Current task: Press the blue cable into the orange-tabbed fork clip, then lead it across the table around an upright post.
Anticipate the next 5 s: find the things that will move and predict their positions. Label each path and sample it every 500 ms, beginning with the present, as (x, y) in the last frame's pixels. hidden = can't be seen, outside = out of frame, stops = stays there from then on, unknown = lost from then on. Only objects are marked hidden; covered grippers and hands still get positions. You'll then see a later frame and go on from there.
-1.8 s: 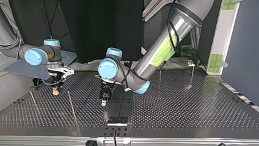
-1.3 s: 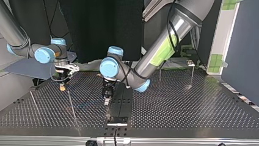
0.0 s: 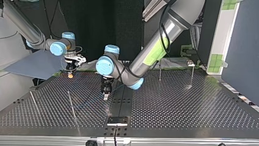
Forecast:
robot's left gripper: (105, 97) (105, 96) (105, 97) (106, 97) (106, 96) (107, 95) (107, 96) (104, 94) (101, 93) (92, 93) (83, 88)
robot's right gripper: (72, 75) (71, 70) (68, 66) (65, 64) stops

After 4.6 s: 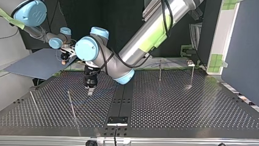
robot's left gripper: (89, 91) (81, 89) (76, 93) (79, 91) (79, 91) (78, 92) (83, 90) (89, 97) (99, 105) (104, 106) (110, 101)

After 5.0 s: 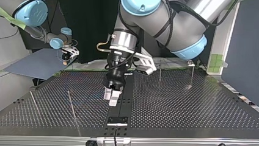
robot's left gripper: (110, 101) (116, 91) (124, 82) (132, 70) (140, 59) (147, 53) (150, 45) (151, 37) (149, 40) stops

